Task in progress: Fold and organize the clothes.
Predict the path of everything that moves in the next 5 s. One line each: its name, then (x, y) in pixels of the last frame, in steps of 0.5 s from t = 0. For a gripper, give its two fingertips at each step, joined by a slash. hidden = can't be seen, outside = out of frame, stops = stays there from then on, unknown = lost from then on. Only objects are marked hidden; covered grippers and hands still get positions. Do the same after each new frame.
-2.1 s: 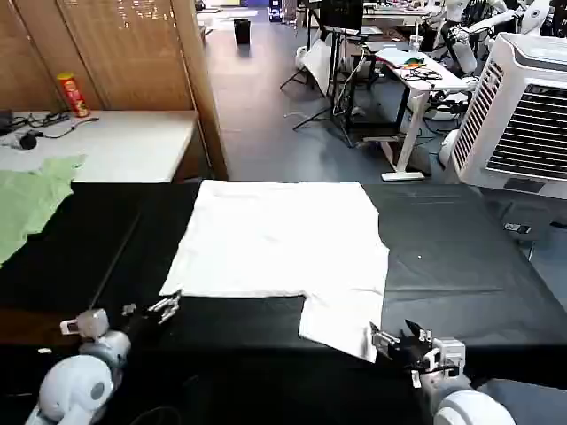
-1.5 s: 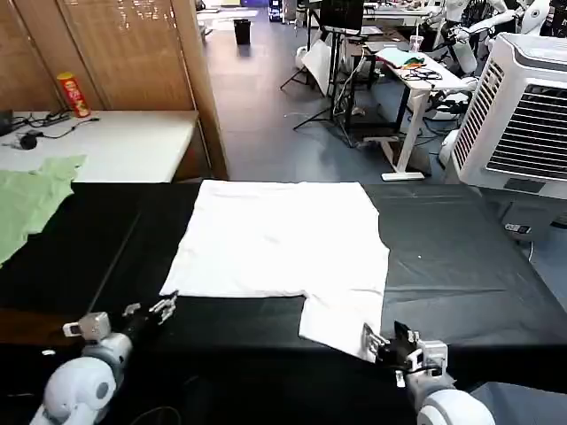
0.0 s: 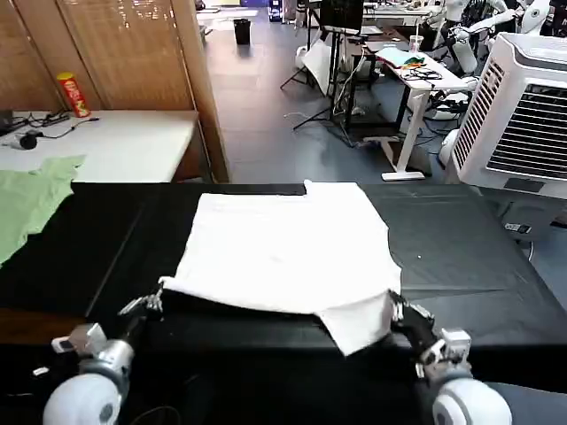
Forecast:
white T-shirt: (296, 258) (288, 240) (287, 234) (287, 234) (287, 235) (287, 238) (287, 252) (289, 268) (289, 273) stops
robot's left gripper: (164, 282)/(164, 282) (165, 259)/(165, 259) (153, 248)/(181, 245) (148, 252)/(177, 248) (160, 263)/(180, 261) (172, 267)/(172, 267) (163, 288)/(163, 288) (144, 316)/(176, 316) (132, 322)/(167, 321) (149, 237)/(178, 233) (184, 215)/(209, 213)
robot's right gripper: (390, 267)/(390, 267) (380, 240)/(380, 240) (359, 237)/(385, 233) (362, 269)/(389, 263) (365, 276)/(383, 273) (379, 279)/(379, 279) (392, 305)/(393, 305) (381, 327)/(412, 319) (385, 290)/(417, 282) (379, 214)/(406, 210) (364, 206)/(388, 205)

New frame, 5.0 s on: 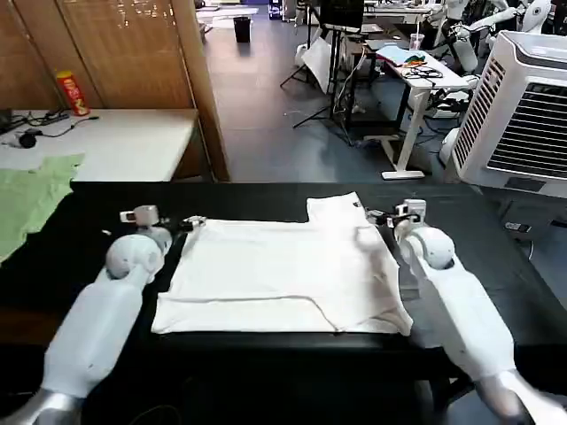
white T-shirt: (289, 274) (289, 274) (288, 273) (284, 272) (280, 278) (278, 289) (277, 293) stops
robot's left gripper: (184, 215)/(209, 213) (198, 217)/(204, 216) (202, 221)/(203, 221) (194, 216)/(194, 216) (178, 225)/(178, 225) (159, 268)/(159, 268) (159, 290)/(159, 290) (150, 300)/(172, 301) (140, 298)/(172, 298) (155, 258)/(183, 255) (177, 262)/(182, 261)
robot's right gripper: (364, 206)/(388, 205) (355, 212)/(376, 211) (362, 214)/(363, 214) (367, 199)/(367, 199) (376, 231)/(376, 231) (379, 272)/(379, 272) (383, 284)/(383, 284) (377, 285)/(387, 282) (378, 259)/(407, 254) (365, 247)/(392, 245) (364, 257)/(385, 256)

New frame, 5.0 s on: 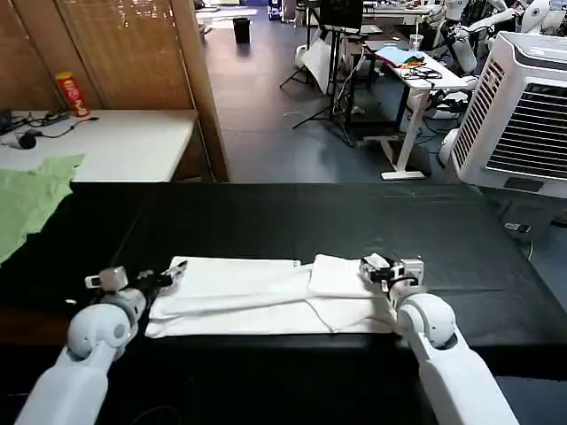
white T-shirt: (277, 297) (277, 294) (275, 288) (276, 289) (276, 289) (279, 289) (259, 287) (242, 286) (242, 285) (257, 286) (261, 286)
robot's left gripper: (177, 262)/(182, 261) (176, 257)/(176, 257) (163, 243)/(190, 241) (150, 237)/(175, 231) (162, 269)/(189, 264) (179, 284)/(183, 284) (180, 284)/(180, 284) (113, 266)/(113, 266) (191, 267)/(191, 267) (276, 270)/(276, 270) (279, 271)/(308, 275)
robot's right gripper: (364, 257)/(385, 256) (379, 252)/(380, 252) (366, 254)/(393, 253) (366, 253)/(394, 251) (365, 251)/(394, 249) (363, 249)/(392, 247) (367, 248)/(396, 246) (366, 249)/(396, 247) (372, 252)/(402, 251) (370, 256)/(400, 255) (365, 257)/(394, 255)

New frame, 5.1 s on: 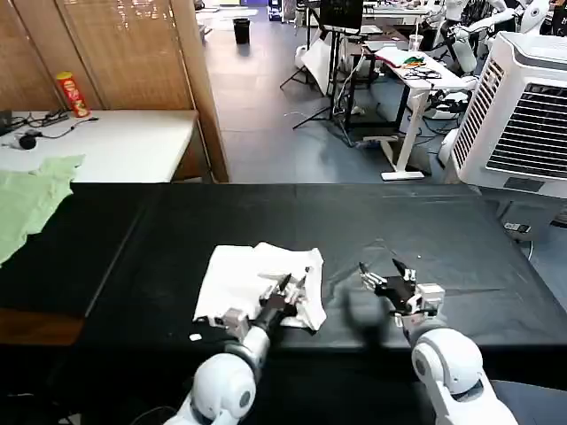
white T-shirt: (261, 286) (261, 286) (261, 286) (261, 286) (262, 286) (263, 286) (263, 286) (263, 286) (250, 286) (207, 274) (159, 259)
robot's left gripper: (282, 274)/(311, 277) (269, 258)/(299, 262) (215, 259)/(246, 263) (213, 265)/(244, 268) (213, 264)/(244, 267) (211, 262)/(240, 262) (214, 271)/(237, 265) (204, 276)/(226, 269) (219, 275)/(219, 275) (190, 270)/(190, 270) (126, 215)/(126, 215)
robot's right gripper: (362, 258)/(392, 255) (310, 257)/(337, 247) (253, 271)/(275, 251) (262, 269)/(271, 260) (281, 257)/(295, 247) (333, 251)/(360, 241) (342, 259)/(371, 250) (339, 259)/(368, 251) stops

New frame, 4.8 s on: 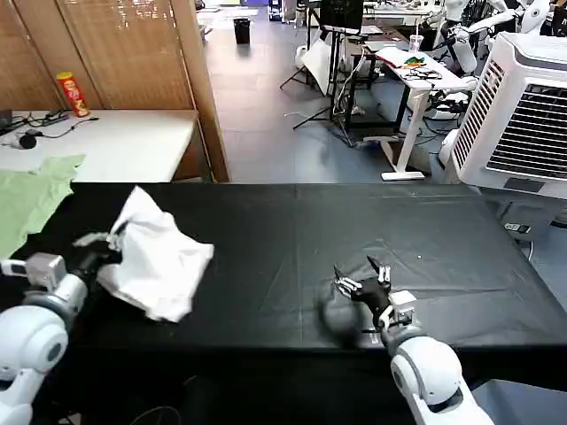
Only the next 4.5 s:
white T-shirt: (155, 257) (165, 263) (198, 281) (211, 288) (221, 284) (237, 277) (253, 270) (260, 267) stops
robot's left gripper: (144, 242)/(144, 242) (159, 228)/(159, 228) (252, 278)/(283, 290) (248, 270)/(279, 281) (227, 271)/(260, 279) (217, 276)/(250, 283) (204, 279)/(238, 284) (183, 294)/(218, 296) (173, 329)/(208, 329) (171, 320)/(207, 321)
robot's right gripper: (337, 261)/(366, 253) (334, 266)/(363, 258) (310, 278)/(339, 270) (276, 282)/(303, 277) (274, 270)/(279, 270) (295, 246)/(301, 245) (315, 243)/(341, 231) (361, 287)/(395, 280) (385, 328)/(422, 325) (375, 350)/(411, 347)

